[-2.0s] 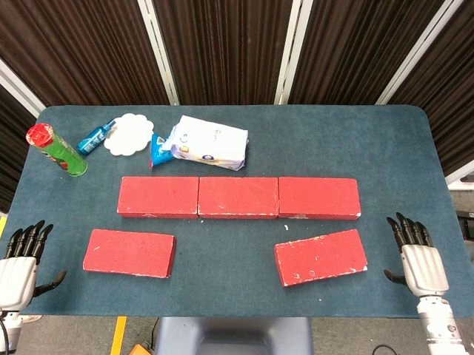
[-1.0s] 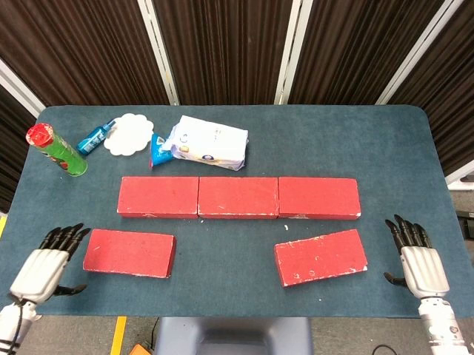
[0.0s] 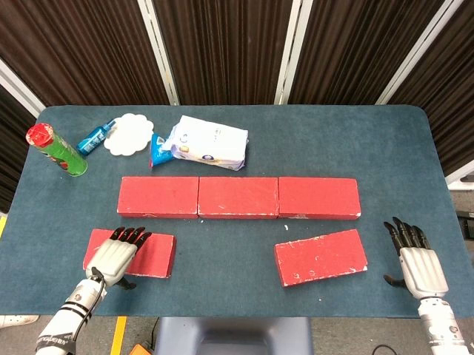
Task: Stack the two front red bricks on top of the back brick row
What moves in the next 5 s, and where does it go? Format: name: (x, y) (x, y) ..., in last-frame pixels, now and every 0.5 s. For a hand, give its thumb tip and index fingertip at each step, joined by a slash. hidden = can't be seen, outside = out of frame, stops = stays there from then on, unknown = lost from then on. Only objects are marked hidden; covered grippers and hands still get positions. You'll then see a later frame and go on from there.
red brick: (129, 254) (129, 254) (129, 254) (129, 254) (129, 254) (129, 254) (129, 251) (122, 251) (116, 243) (149, 228) (179, 217)
left robot hand: (136, 285)/(151, 234) (137, 281)/(151, 230) (137, 278)/(149, 229) (134, 277)/(145, 228) (130, 277)/(141, 229) (127, 276)/(137, 229) (125, 274)/(135, 228) (119, 274)/(128, 226) (113, 268)/(122, 217) (144, 254)/(157, 201) (174, 241)/(186, 190)
right robot hand: (384, 276)/(384, 223) (382, 276)/(383, 223) (382, 276)/(381, 223) (381, 277)/(379, 224) (378, 277)/(377, 225) (378, 278)/(376, 226) (378, 278)/(376, 226) (378, 278)/(376, 225) (380, 277)/(379, 224) (389, 273)/(393, 218) (392, 271)/(398, 216)

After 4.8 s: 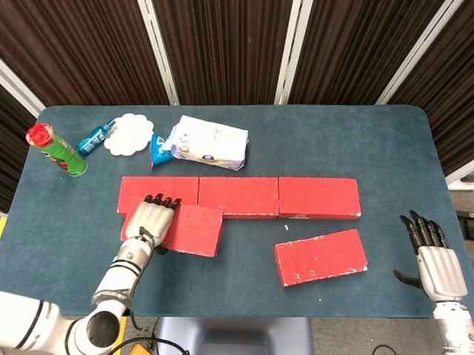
red brick: (173, 228) (187, 206) (197, 194) stops
left robot hand: (166, 251)/(181, 200) (184, 228)/(191, 180) (195, 217)/(199, 170) (197, 216)/(201, 171) (198, 216)/(201, 171) (197, 216)/(201, 171) (196, 216)/(200, 171) (195, 215)/(199, 170) (195, 215)/(199, 170) (196, 216)/(199, 170) (198, 215)/(202, 168)
right robot hand: (394, 271)/(401, 216) (390, 271)/(394, 217) (387, 271)/(390, 217) (387, 271)/(390, 217) (387, 271)/(390, 217) (386, 271)/(388, 218) stops

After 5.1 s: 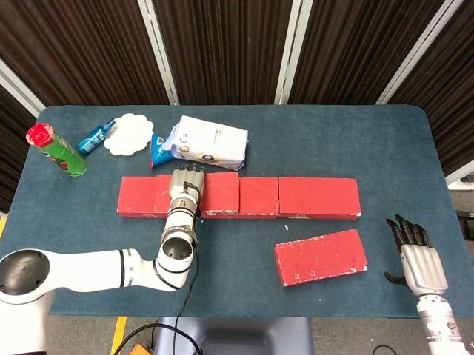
chipped red brick: (321, 257) (321, 257) (321, 257) (321, 257) (321, 257) (321, 257) (321, 257) (320, 256) (317, 253) (316, 231) (316, 195)
left robot hand: (199, 215)/(203, 167) (161, 195)/(165, 141) (72, 233)/(56, 181) (53, 265)/(36, 217) (49, 267)/(30, 220) (46, 268)/(24, 220) (45, 268)/(23, 221) (44, 267)/(21, 221) (43, 267)/(19, 221) (42, 268)/(17, 221) (38, 268)/(11, 221)
right robot hand: (384, 272)/(387, 220) (382, 275)/(384, 222) (378, 277)/(378, 225) (355, 287)/(340, 235) (336, 281)/(310, 232) (327, 281)/(299, 235) (326, 282)/(299, 237) (324, 279)/(297, 234) (320, 276)/(294, 231) (316, 255)/(294, 207) (312, 219)/(298, 170)

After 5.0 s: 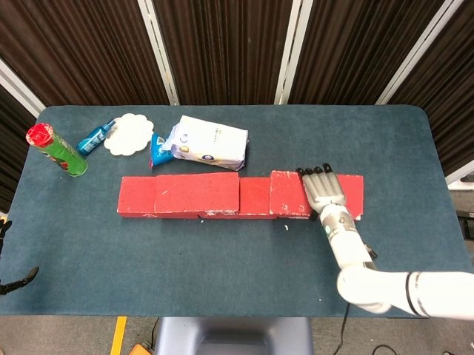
chipped red brick: (316, 195) (295, 192) (292, 193) (288, 193) (285, 194) (282, 194) stops
left robot hand: (38, 268)/(11, 221) (46, 268)/(21, 221) (47, 268)/(24, 222) (44, 268)/(19, 221) (43, 267)/(18, 221) (42, 267)/(17, 221) stops
right robot hand: (312, 219)/(298, 170) (293, 214)/(277, 168) (289, 216)/(273, 170) (285, 215)/(270, 169) (282, 216)/(267, 170) (279, 215)/(264, 170) (278, 214)/(264, 170) stops

